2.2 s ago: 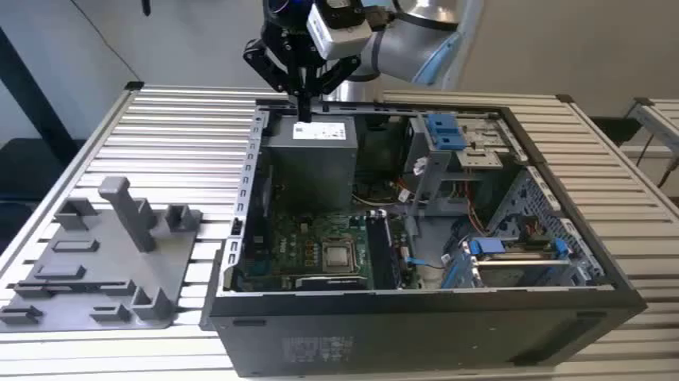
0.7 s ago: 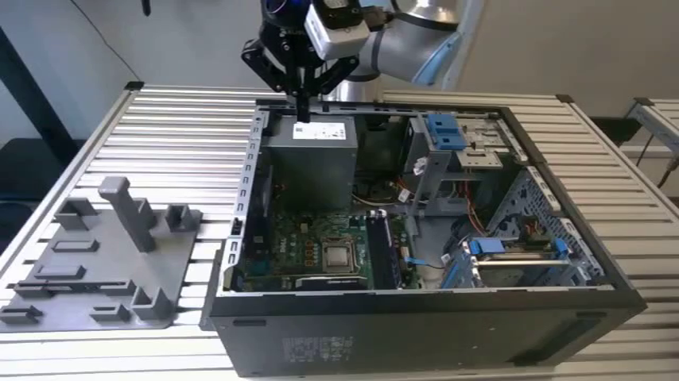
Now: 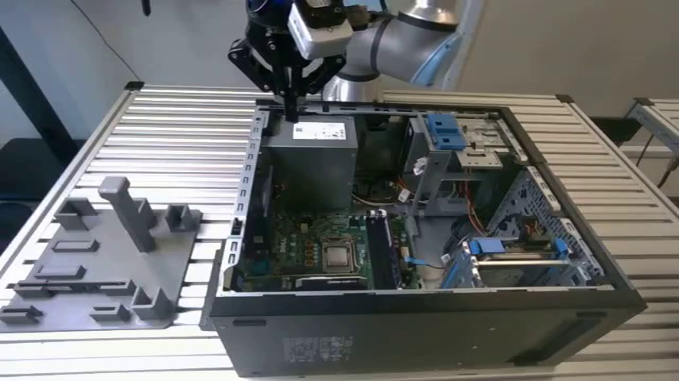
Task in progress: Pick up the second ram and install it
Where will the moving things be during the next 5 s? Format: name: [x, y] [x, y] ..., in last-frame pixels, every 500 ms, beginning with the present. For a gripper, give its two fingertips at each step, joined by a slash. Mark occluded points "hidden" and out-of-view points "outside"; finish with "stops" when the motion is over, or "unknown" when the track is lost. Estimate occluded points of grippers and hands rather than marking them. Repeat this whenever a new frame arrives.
gripper: [295, 116]/[294, 116] [288, 116]/[287, 116] [284, 116]/[284, 116] [277, 116]/[277, 116] [267, 116]/[267, 116] [261, 116]/[261, 116] [256, 116]/[255, 116] [253, 116]/[253, 116] [247, 117]/[247, 117] [242, 117]/[241, 117] [236, 117]/[236, 117]

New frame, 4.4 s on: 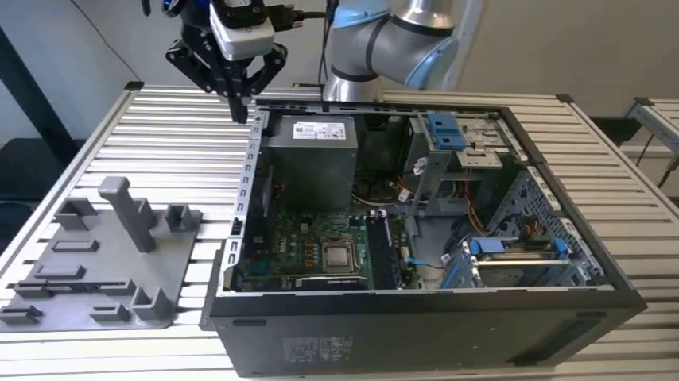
gripper: [243, 117]/[242, 117] [238, 117]/[237, 117] [230, 117]/[230, 117] [219, 117]/[218, 117] [208, 117]/[208, 117] [196, 118]/[196, 118] [184, 118]/[183, 118] [174, 118]/[173, 118] [168, 118]/[168, 118] [161, 118]/[161, 118] [151, 118]/[150, 118]

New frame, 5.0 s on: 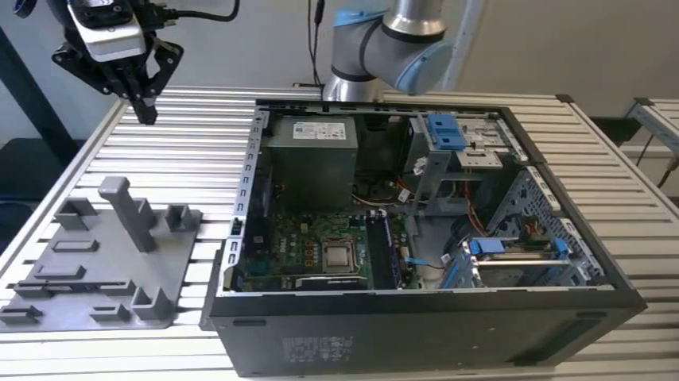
gripper: [151, 118]/[150, 118] [139, 118]/[139, 118] [127, 118]/[126, 118] [116, 119]/[116, 119] [104, 119]/[104, 119] [92, 119]/[92, 119] [80, 119]/[79, 119] [68, 120]/[67, 120] [57, 120]/[56, 120] [47, 120]/[47, 120] [46, 120]/[45, 120]

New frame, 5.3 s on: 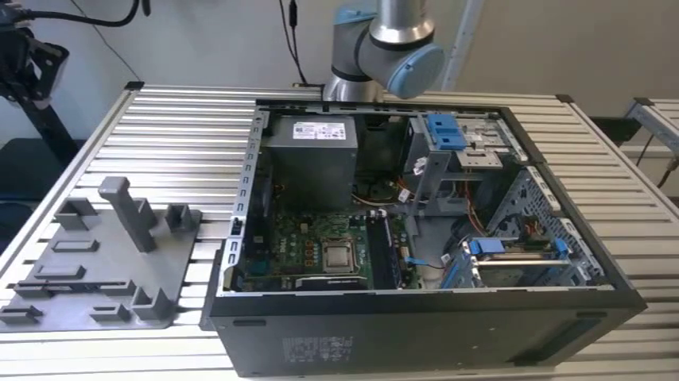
gripper: [46, 121]/[46, 121] [44, 125]/[44, 125] [40, 131]/[40, 131] [34, 140]/[34, 140] [27, 149]/[27, 149] [21, 158]/[20, 158] [13, 168]/[12, 168] [5, 178]/[5, 178] [3, 183]/[2, 183] stops

